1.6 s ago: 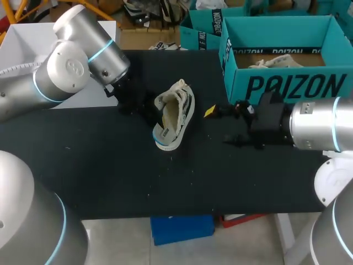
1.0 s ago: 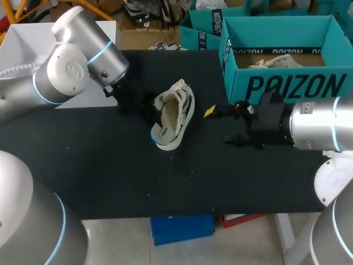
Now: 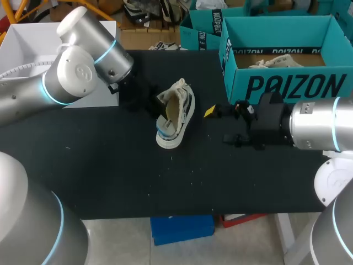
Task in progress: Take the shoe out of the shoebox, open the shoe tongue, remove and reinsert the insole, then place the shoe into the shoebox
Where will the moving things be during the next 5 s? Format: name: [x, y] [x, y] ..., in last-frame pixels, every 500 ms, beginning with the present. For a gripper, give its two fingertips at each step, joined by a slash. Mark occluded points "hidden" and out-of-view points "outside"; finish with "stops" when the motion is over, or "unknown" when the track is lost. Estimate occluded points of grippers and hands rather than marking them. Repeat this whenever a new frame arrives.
white insole with blue underside: [172, 115] [172, 114] [173, 113] [171, 115] [171, 116] [172, 115] [173, 119] stops
robot's left gripper: [168, 119]/[167, 120] [166, 119]/[165, 120] [169, 115]/[167, 116] [173, 115]/[164, 120] [169, 117]/[159, 124] [168, 123]/[166, 124] [171, 127]/[170, 128] [171, 124]/[161, 131] [170, 117]/[159, 124] [174, 115]/[165, 123] [177, 114]/[167, 123]

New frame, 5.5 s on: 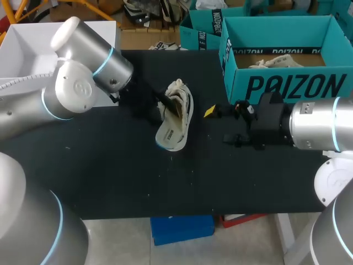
robot's left gripper: [179, 117]/[167, 126] [176, 114]/[166, 122] [171, 117]/[167, 120] [172, 119]/[171, 120] [169, 124]/[168, 125] [169, 117]/[169, 118] [171, 113]/[170, 113] [174, 112]/[171, 115] [173, 116]/[165, 123] [169, 123]/[168, 123] [170, 117]/[169, 118]

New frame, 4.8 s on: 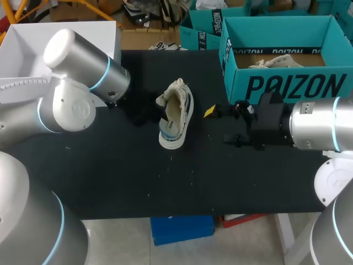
white insole with blue underside: [173, 116] [173, 115] [174, 114] [174, 112] [175, 113] [176, 119] [169, 121] [165, 120] [166, 120] [168, 123] [165, 127]
robot's left gripper: [168, 120]/[167, 121] [170, 116]/[169, 117] [167, 118]/[166, 118] [169, 113]/[168, 113] [174, 113]/[173, 114] [174, 128]/[173, 129] [174, 114]/[163, 121] [171, 113]/[162, 119] [167, 111]/[165, 112] [167, 117]/[167, 117] [164, 120]/[163, 121]

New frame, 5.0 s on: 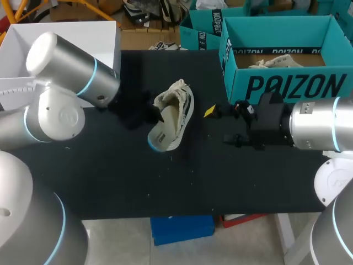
white insole with blue underside: [165, 127] [157, 128] [156, 132] [156, 135] [160, 129] [165, 122] [167, 118] [167, 116] [166, 117] [166, 119] [165, 119]
robot's left gripper: [164, 120]/[163, 121] [157, 120]/[156, 121] [149, 127]/[149, 128] [153, 128]/[153, 129] [158, 121]/[157, 122] [163, 117]/[163, 117] [165, 114]/[165, 114] [164, 110]/[164, 110] [164, 111]/[164, 111] [163, 113]/[163, 113] [164, 109]/[163, 109]

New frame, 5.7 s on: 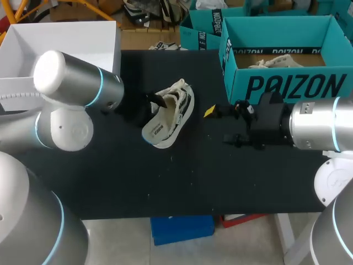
white insole with blue underside: [163, 120] [166, 118] [166, 117] [167, 116] [168, 115] [169, 114] [169, 114] [170, 114] [172, 113] stops
robot's left gripper: [166, 107]/[158, 116] [161, 119]/[157, 122] [159, 119]/[158, 120] [162, 117]/[162, 118] [164, 115]/[163, 115] [168, 113]/[162, 118] [164, 119]/[158, 124] [163, 121]/[162, 122] [166, 118]/[165, 119] [169, 127]/[168, 128] [172, 124]/[167, 127]

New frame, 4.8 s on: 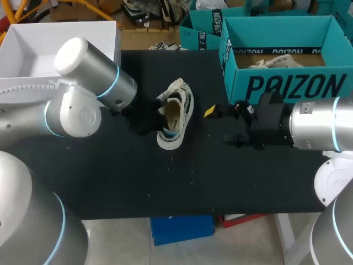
robot's left gripper: [169, 129]/[168, 130] [175, 113]/[160, 121] [168, 124]/[168, 124] [167, 130]/[167, 130] [169, 137]/[169, 137] [167, 131]/[167, 131] [149, 109]/[149, 109] [134, 103]/[124, 110] [136, 99]/[114, 116] [124, 90]/[107, 113] [117, 79]/[108, 102]

